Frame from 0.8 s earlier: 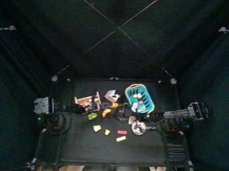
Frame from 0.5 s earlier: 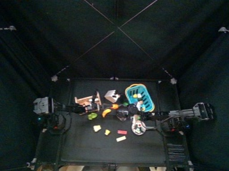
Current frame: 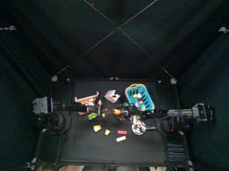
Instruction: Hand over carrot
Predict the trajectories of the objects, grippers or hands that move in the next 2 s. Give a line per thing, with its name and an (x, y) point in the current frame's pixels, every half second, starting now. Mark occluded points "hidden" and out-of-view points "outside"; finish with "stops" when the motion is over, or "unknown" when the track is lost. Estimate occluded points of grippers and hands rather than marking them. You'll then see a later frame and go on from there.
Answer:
robot's right gripper: (125, 113) (122, 114) (119, 113) stops

